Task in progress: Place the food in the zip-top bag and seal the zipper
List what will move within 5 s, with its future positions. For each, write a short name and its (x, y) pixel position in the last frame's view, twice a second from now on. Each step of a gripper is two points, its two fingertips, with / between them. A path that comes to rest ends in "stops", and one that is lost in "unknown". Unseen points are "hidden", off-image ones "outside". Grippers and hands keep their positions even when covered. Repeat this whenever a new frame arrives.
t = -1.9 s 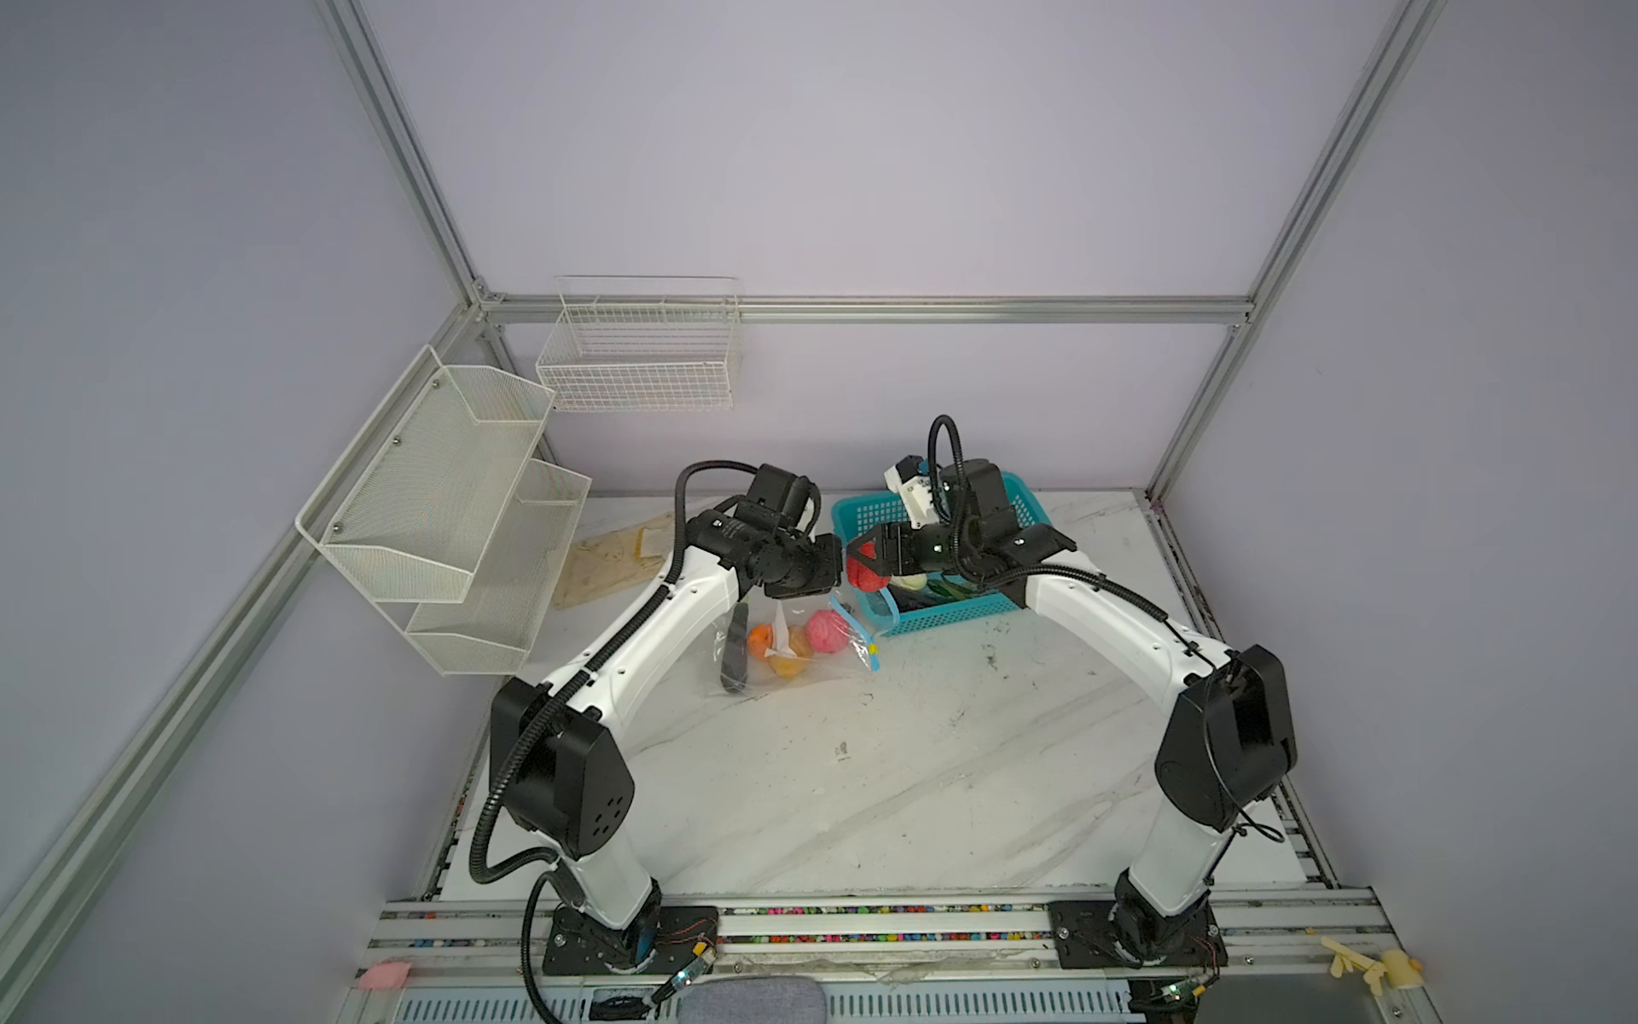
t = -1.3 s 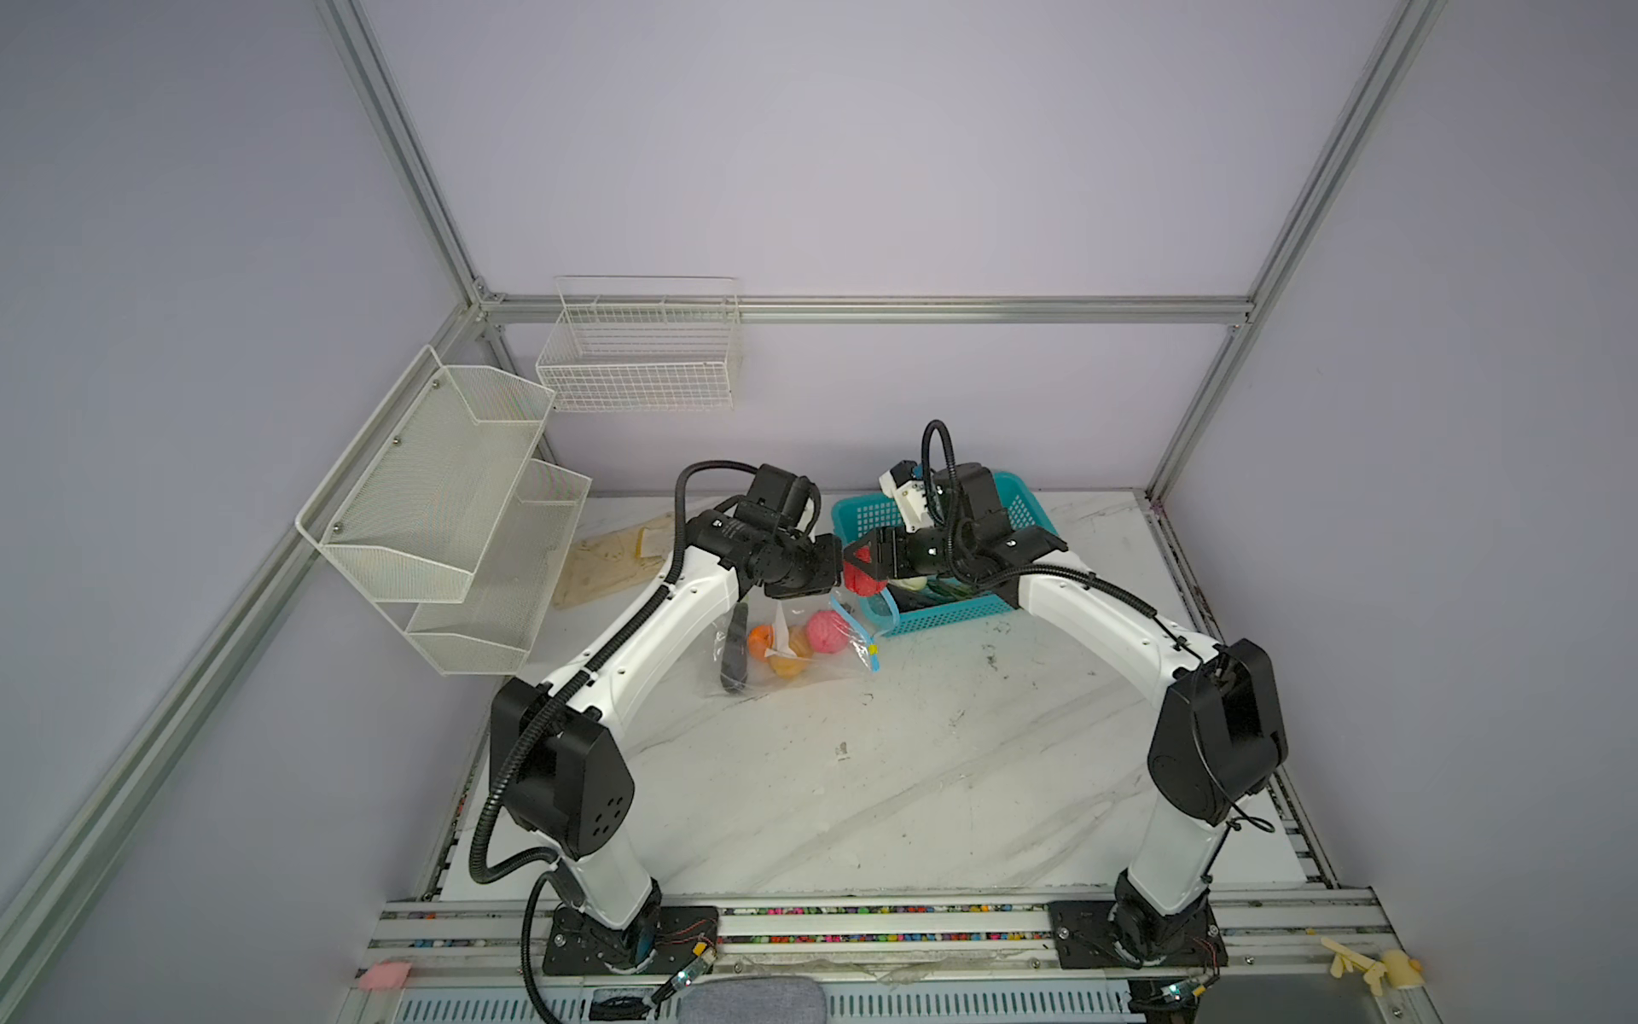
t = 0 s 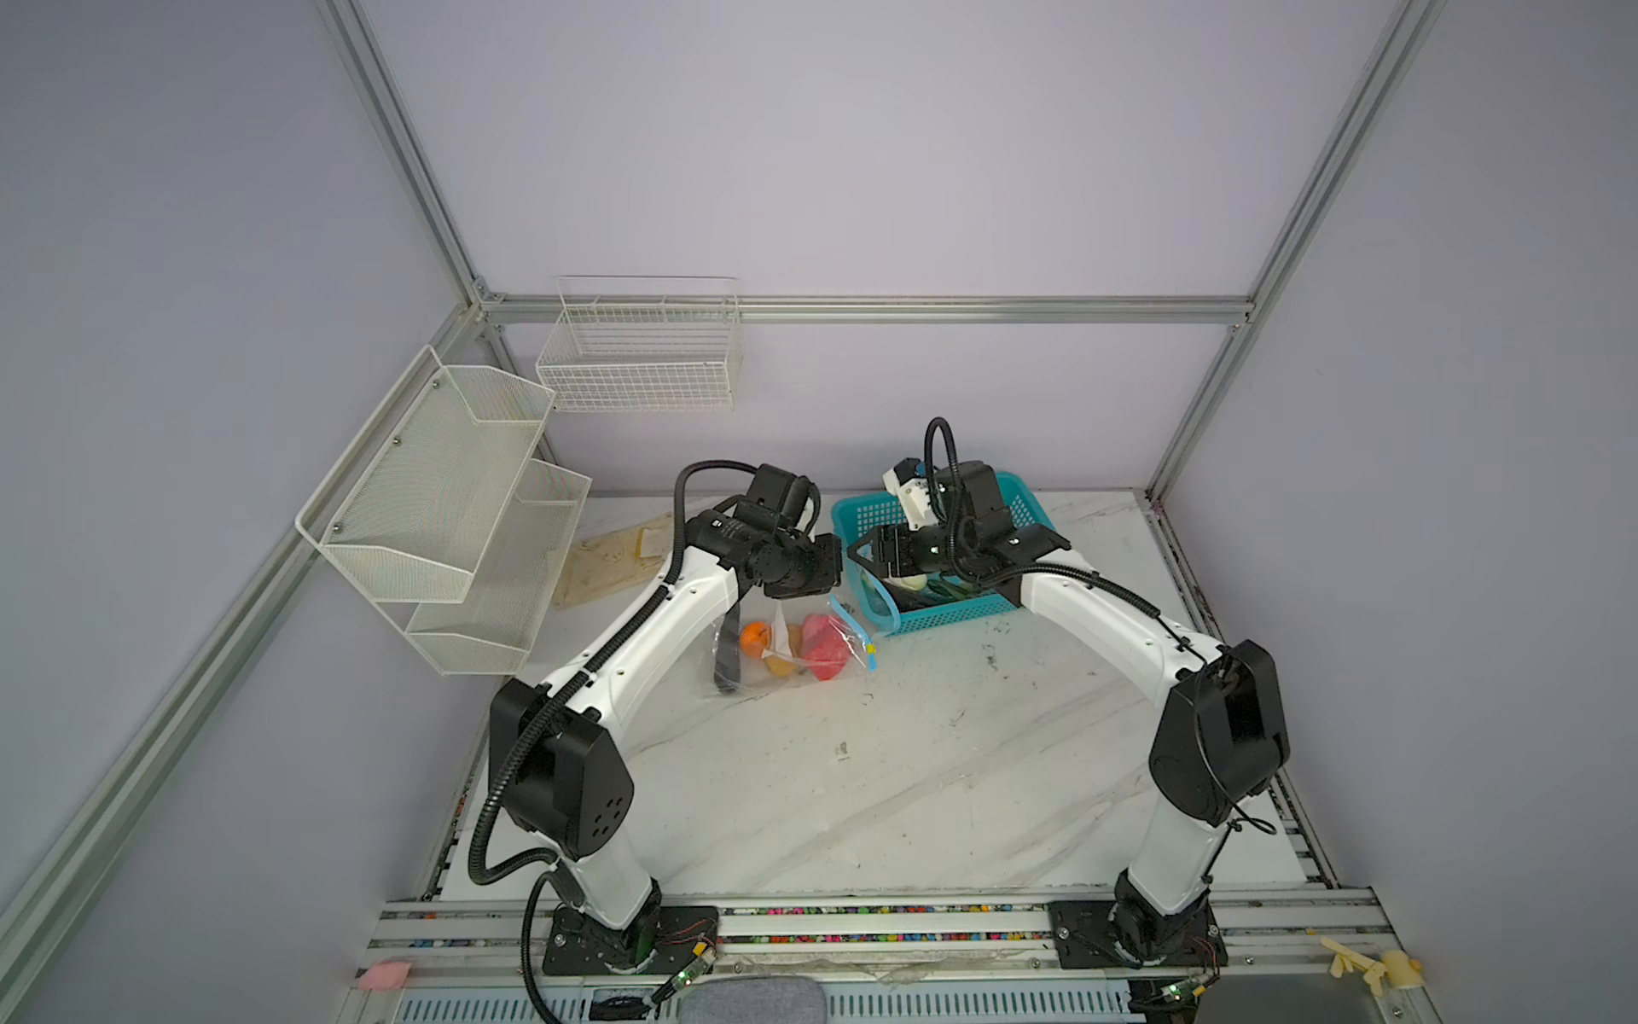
green and orange papaya: hidden (947, 540) (947, 540) (947, 540) (947, 540) (948, 544) (954, 560) (959, 568) stops
robot's right gripper: (851, 550)/(881, 546) (921, 504)/(957, 503) (929, 529)/(964, 526) (932, 526)/(968, 523) (926, 522)/(966, 517) (920, 530)/(959, 524) (921, 547)/(963, 540) (931, 549)/(976, 545) (959, 503)/(1002, 525) (935, 532)/(975, 524) (938, 557)/(966, 532)

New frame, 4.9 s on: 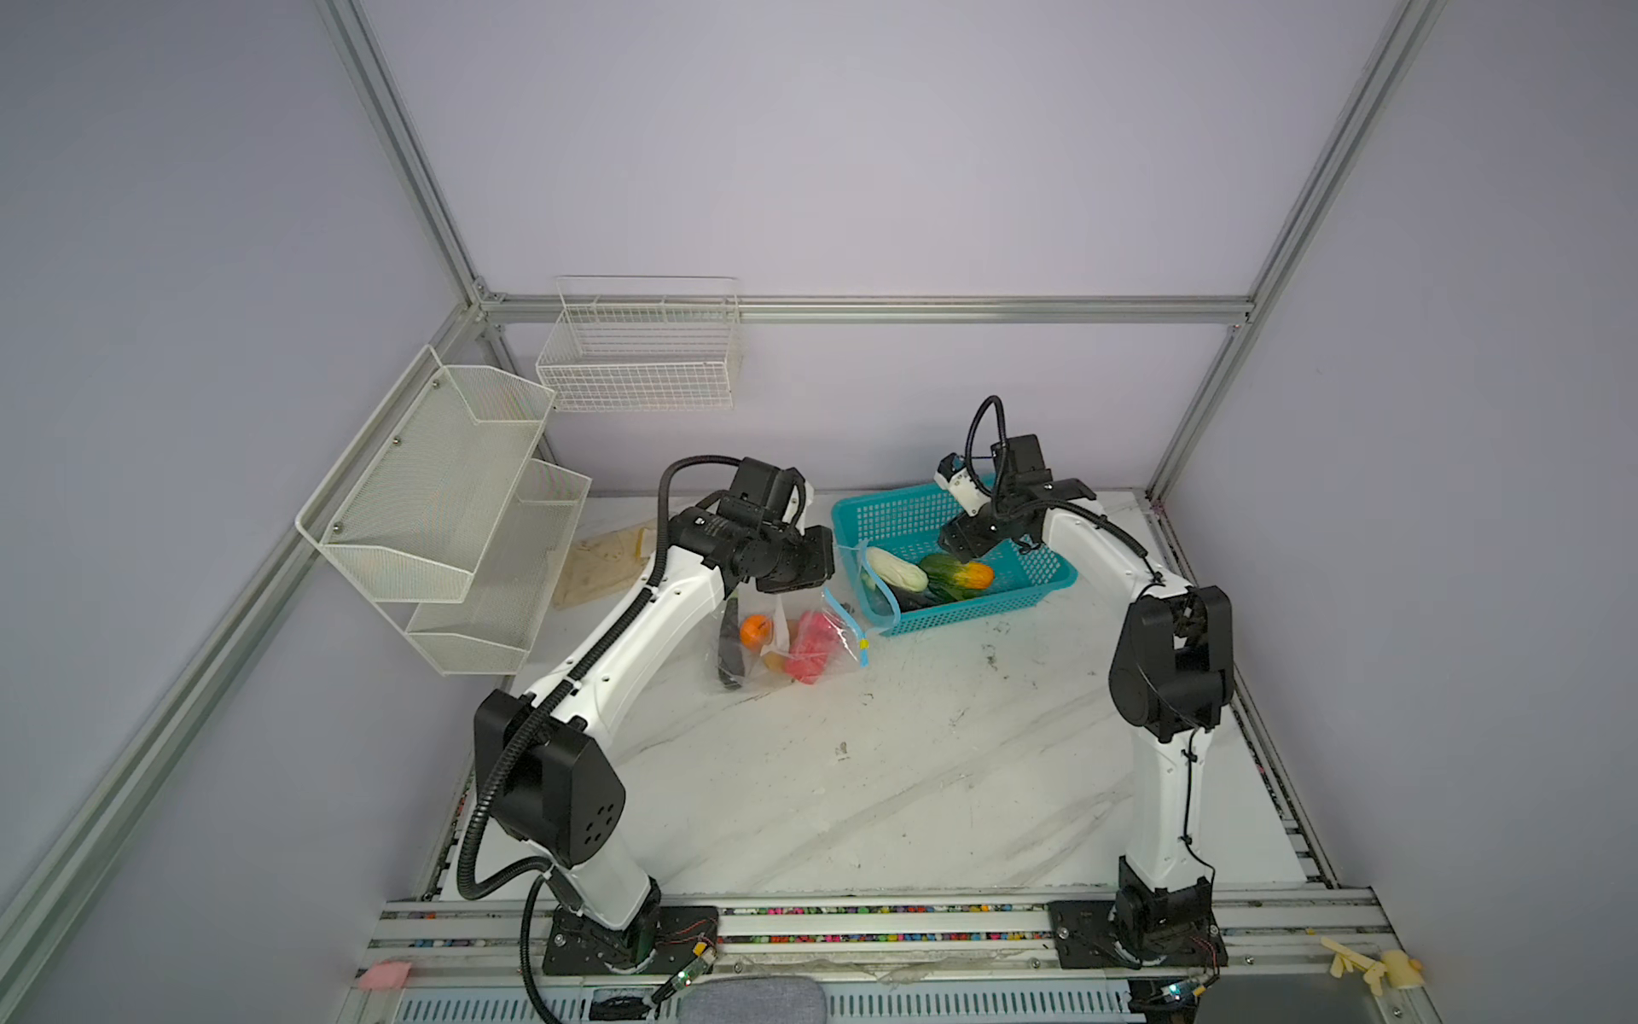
green and orange papaya: (957, 573) (955, 571) (953, 569) (952, 568) (941, 559) (928, 548) (914, 537) (895, 550) (875, 570) (859, 581) (854, 591)
robot's right gripper: (939, 544)/(969, 521) (945, 587)/(974, 560) (946, 593)/(970, 570) (943, 582)/(964, 566) (944, 562)/(963, 551) (945, 551)/(965, 542) (904, 549)/(925, 537) (881, 565)/(901, 551) (867, 591)/(885, 577) (852, 597)/(869, 584) (835, 604)/(854, 591)

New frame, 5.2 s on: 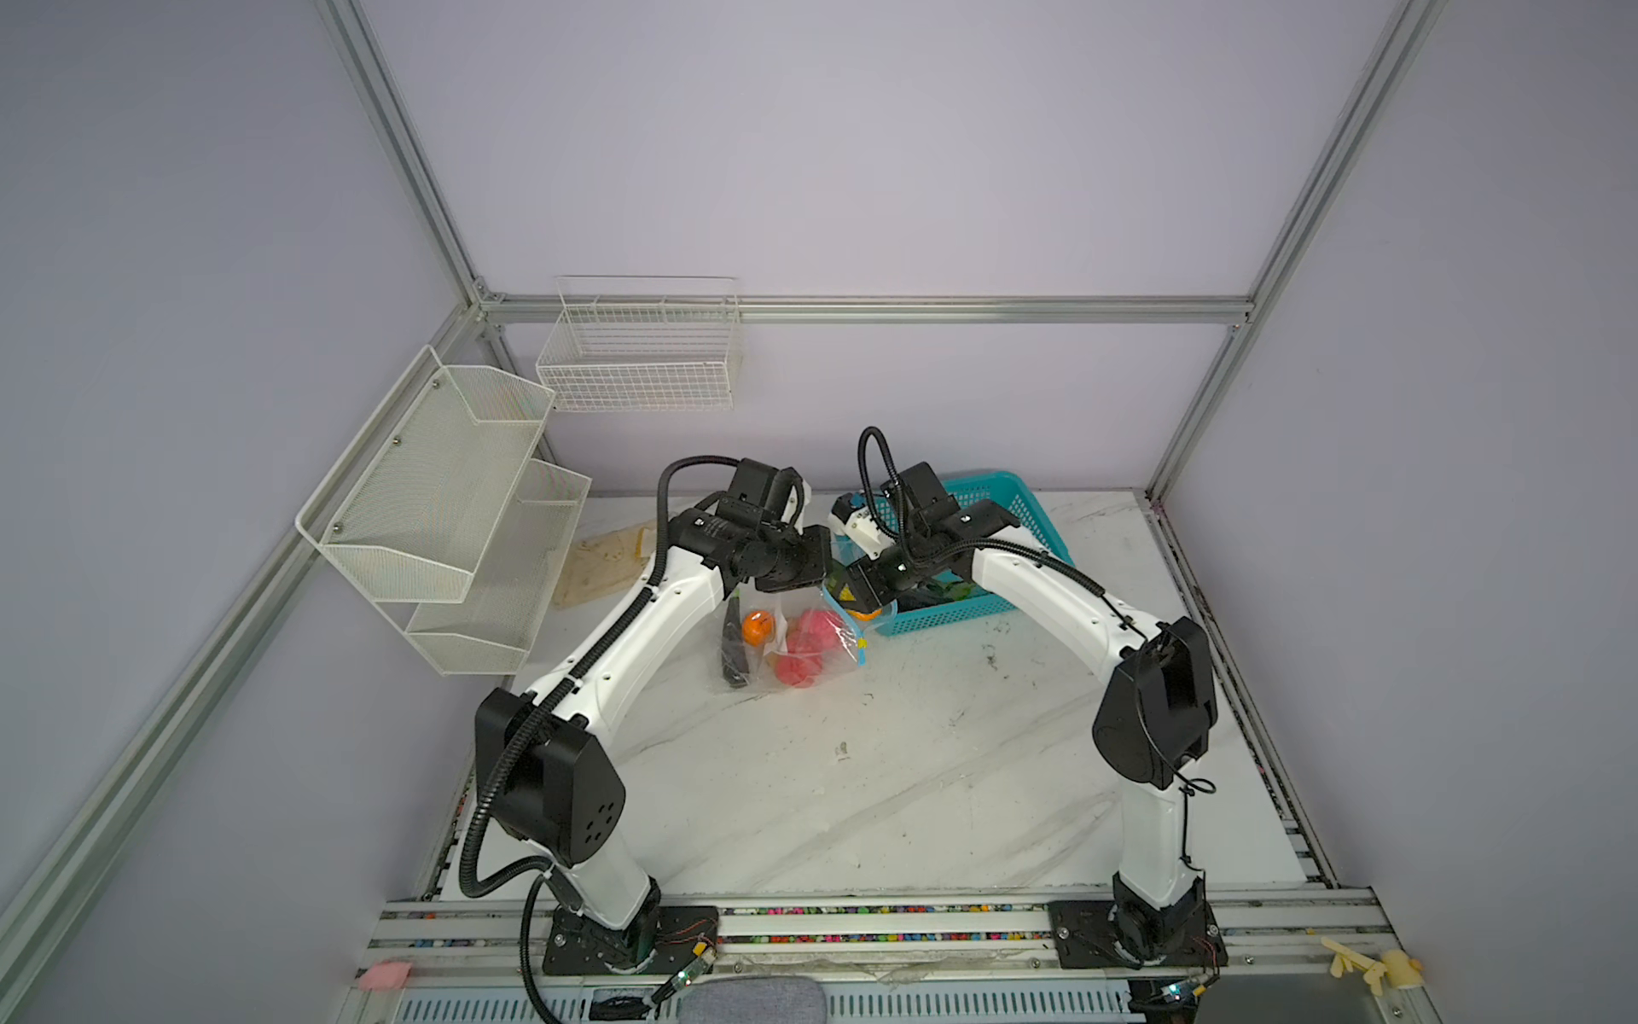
green and orange papaya: (852, 594) (845, 594) (818, 623) stops
robot's right gripper: (831, 602)/(851, 589) (822, 603)/(843, 591) (815, 604)/(839, 591) (860, 544)/(885, 530) (898, 555)/(922, 536) (895, 576)/(921, 558) stops

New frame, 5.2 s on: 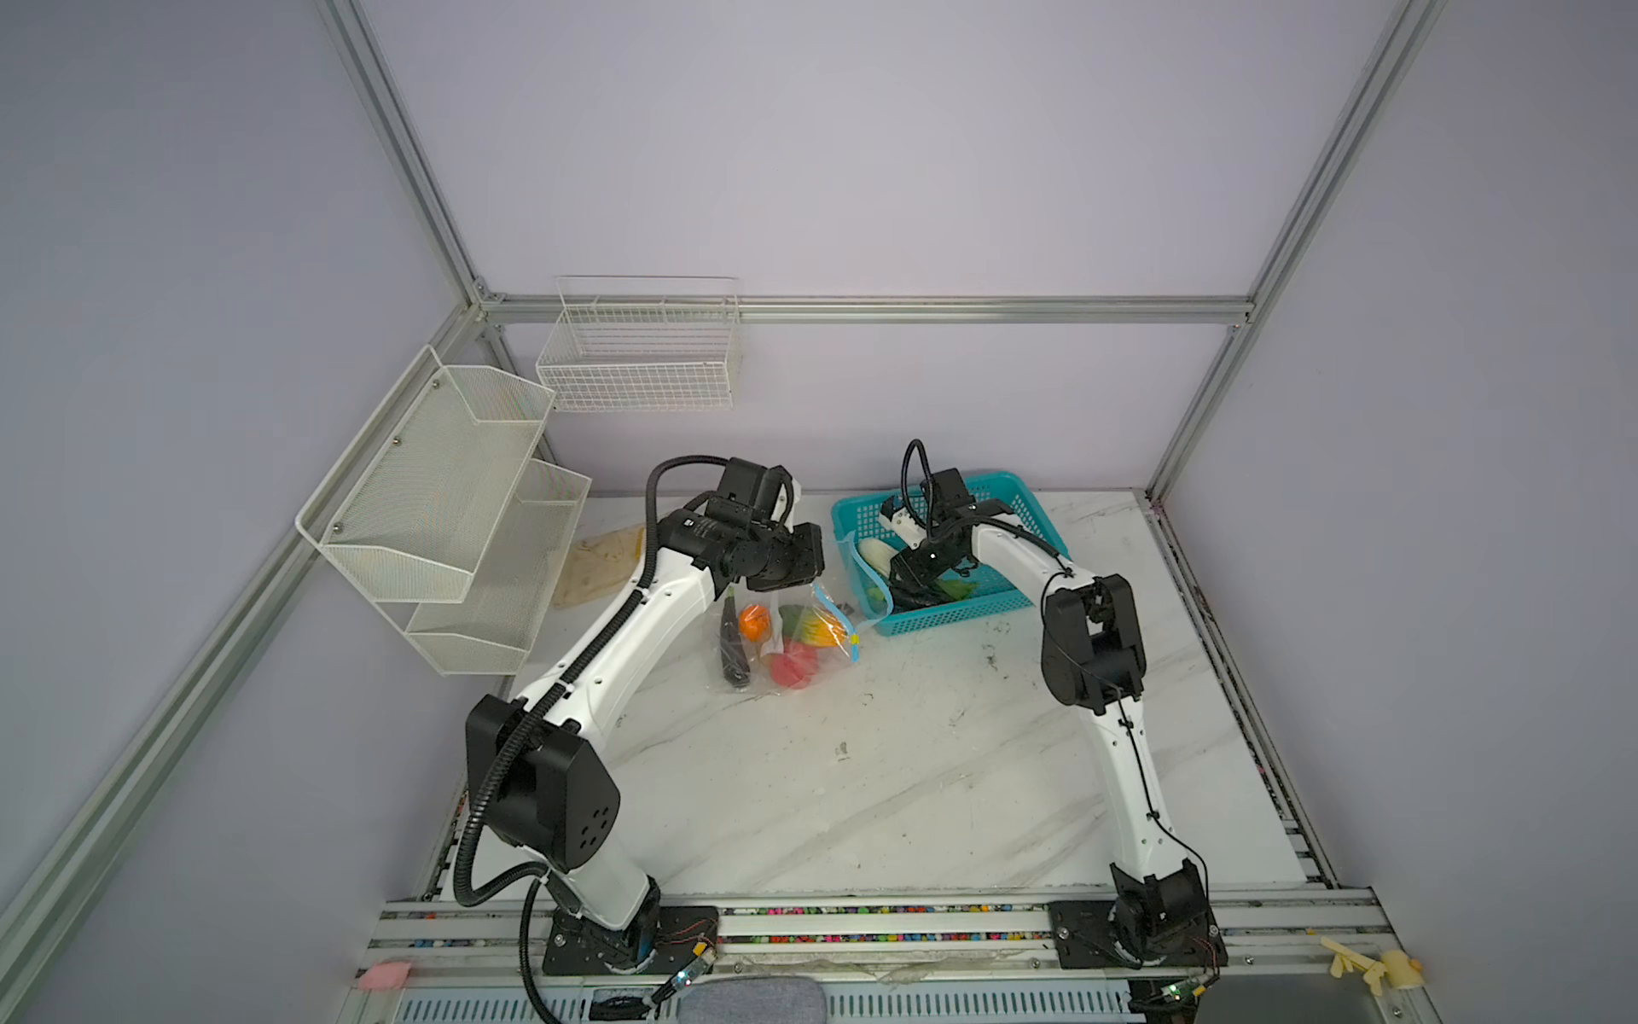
white radish with green leaves: (909, 568) (911, 566) (914, 553) (937, 533) (930, 545) (911, 573) (900, 587) (895, 596) (890, 602) (882, 602) (870, 600)
robot's right gripper: (891, 581)/(912, 565) (894, 580)/(911, 565) (900, 565)/(917, 549) (923, 543)/(940, 526) (922, 557)/(939, 538) (900, 591)/(916, 570) (885, 600)/(900, 579) (880, 613)/(895, 591) (881, 625)/(896, 602) (872, 622)/(887, 600) (852, 611)/(866, 589)

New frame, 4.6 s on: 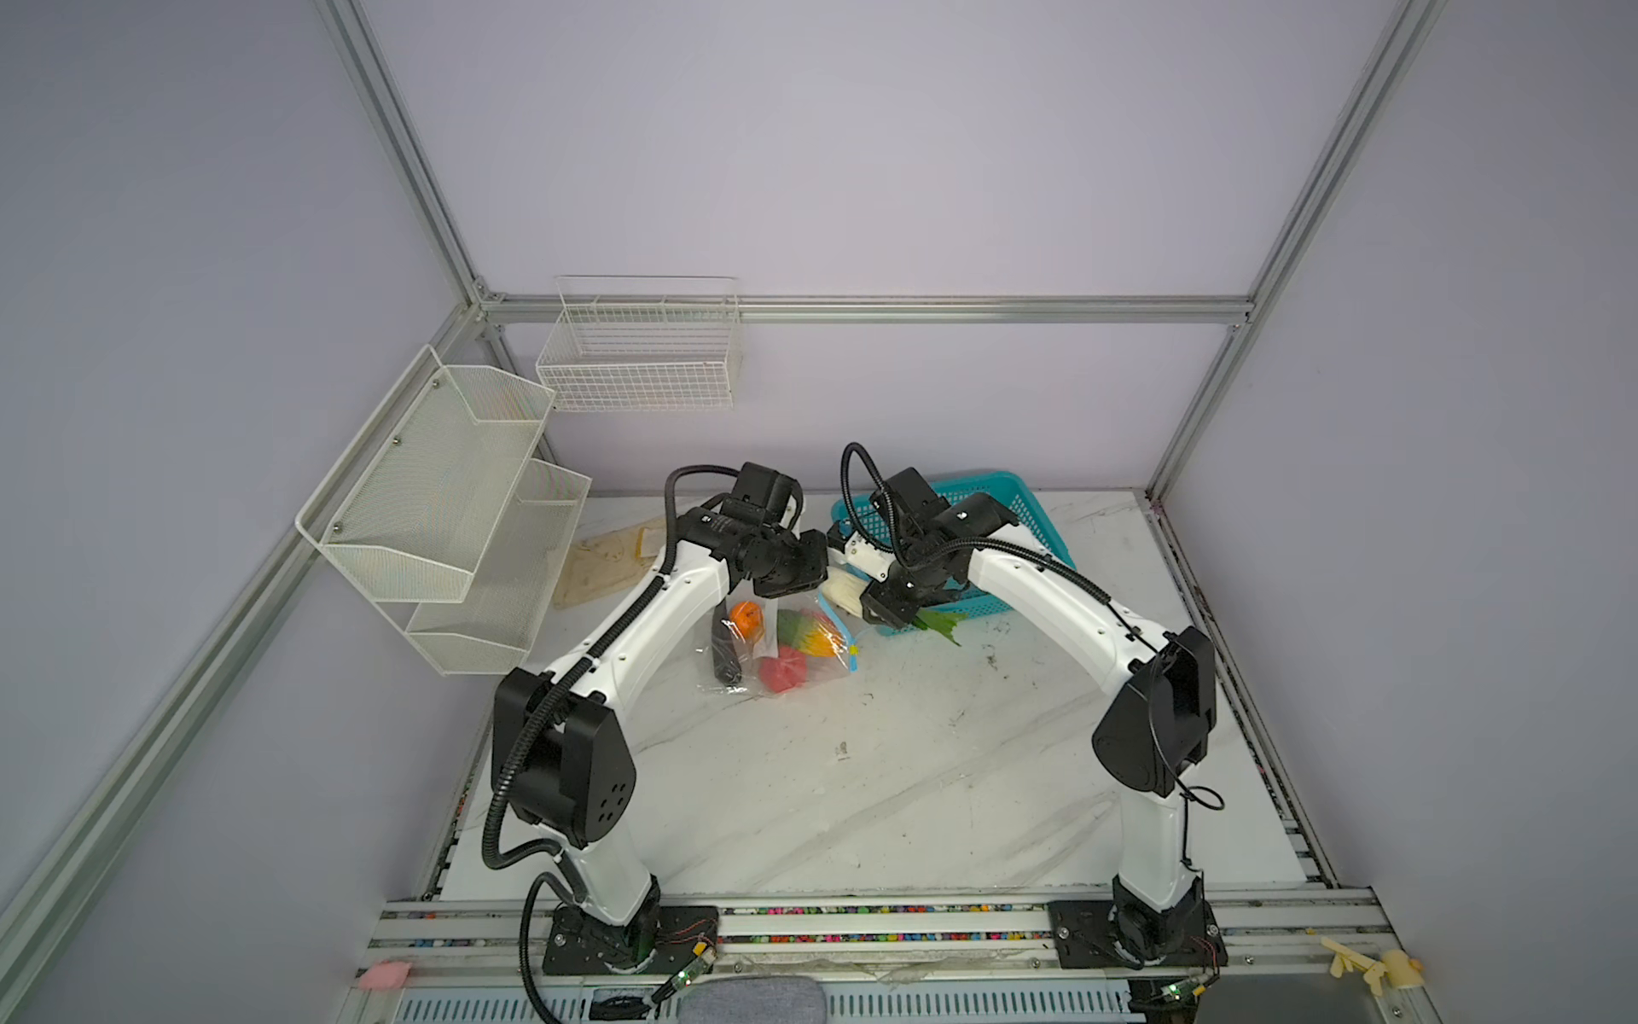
clear zip-top bag: (781, 643) (781, 640) (781, 640) (781, 638) (777, 633) (772, 625) (769, 620) (766, 615) (766, 613) stops
red toy fruit: (781, 671) (781, 668) (781, 668) (781, 668) (777, 665) (768, 661) (761, 658) (754, 654) stops
green and orange papaya: (811, 635) (806, 632) (806, 632) (806, 632) (801, 625) (787, 615) (777, 609) (767, 603) stops
white radish with green leaves: (880, 602) (868, 599) (865, 607) (865, 609) (863, 605) (847, 597) (834, 594) (822, 590) (818, 588) stops
pink toy peach: (809, 650) (806, 648) (806, 648) (806, 648) (802, 641) (792, 633) (789, 629) (786, 625) stops
robot's left gripper: (826, 575)/(828, 575) (825, 570)/(826, 570) (825, 570)/(827, 569) (825, 569)/(826, 569) (815, 560)/(817, 559) (803, 545)/(805, 545) (788, 534)/(790, 534) (787, 530)/(788, 529) (784, 531)/(785, 530) stops
robot's right gripper: (867, 619)/(881, 597) (849, 610)/(863, 588) (837, 611)/(853, 585) (831, 600)/(850, 569) (907, 512)/(937, 497) (882, 539)/(907, 528) (854, 548)/(875, 536) (816, 551)/(830, 540) (819, 543)/(830, 535) (824, 537)/(827, 534) (818, 520)/(820, 518)

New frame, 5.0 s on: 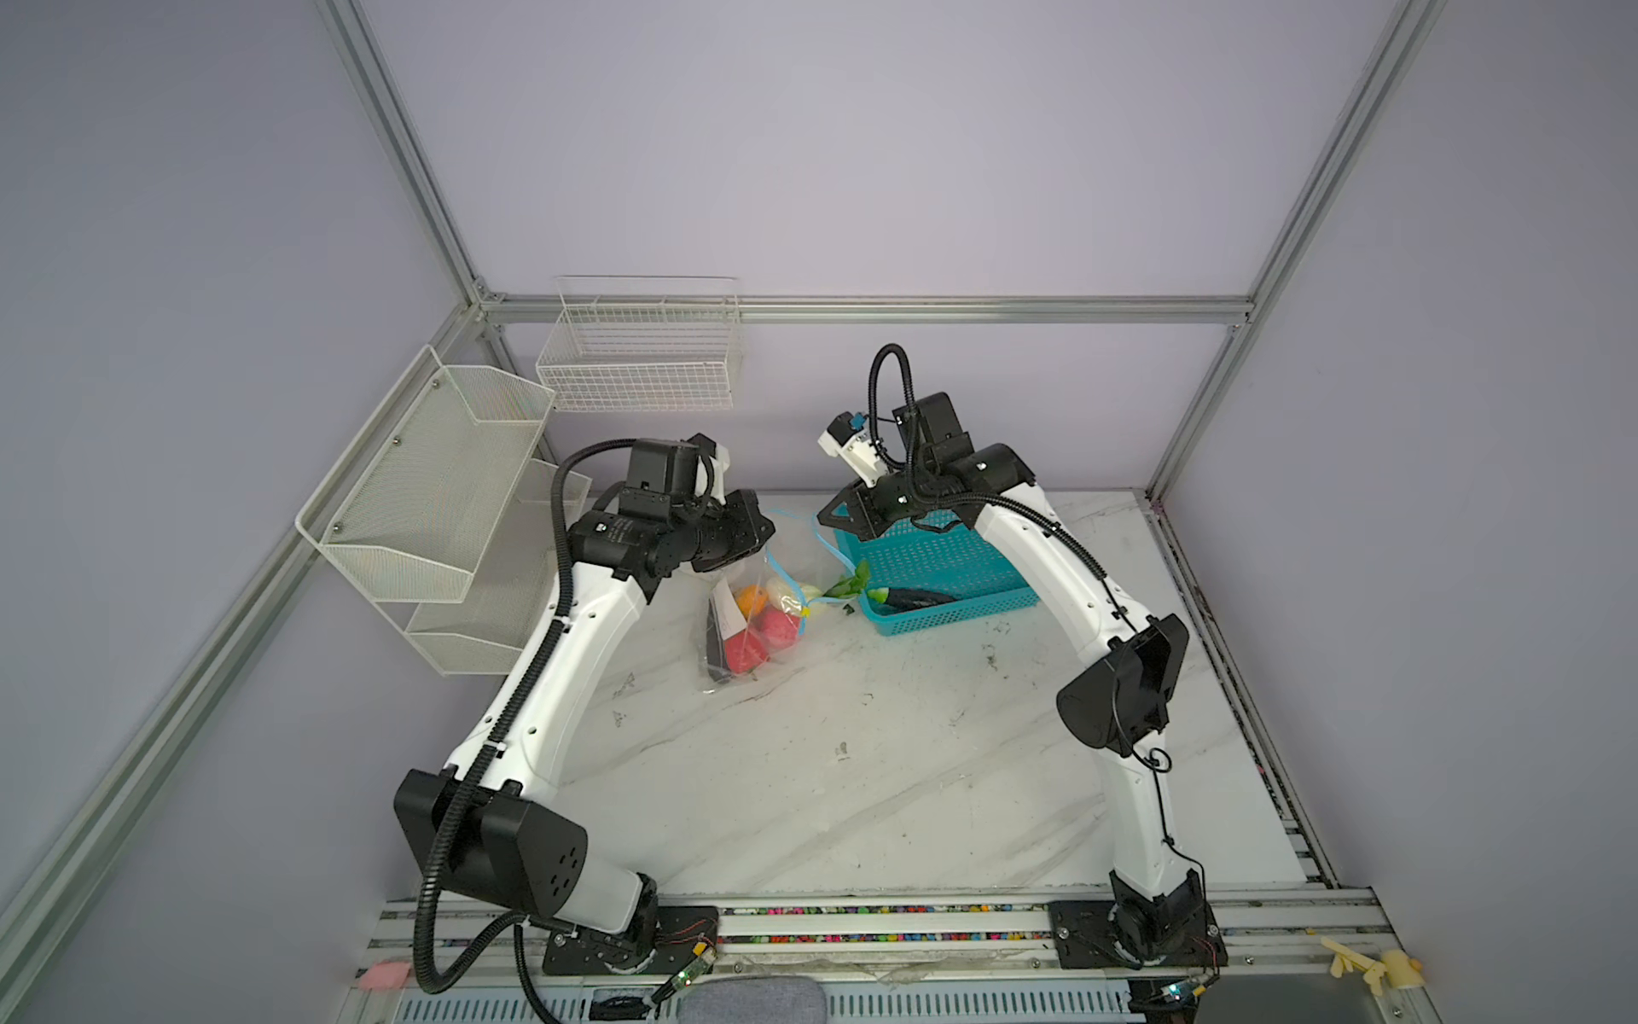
white radish with green leaves: (806, 589) (799, 589) (786, 586) (765, 597) stops
robot's right gripper: (818, 520)/(820, 518) (808, 538)/(821, 528) (813, 529)/(828, 515) (813, 527)/(830, 511) (871, 517)/(895, 503) (884, 572)/(907, 549) (892, 600)/(918, 573) (895, 610)/(921, 583) (900, 609)/(923, 586) stops

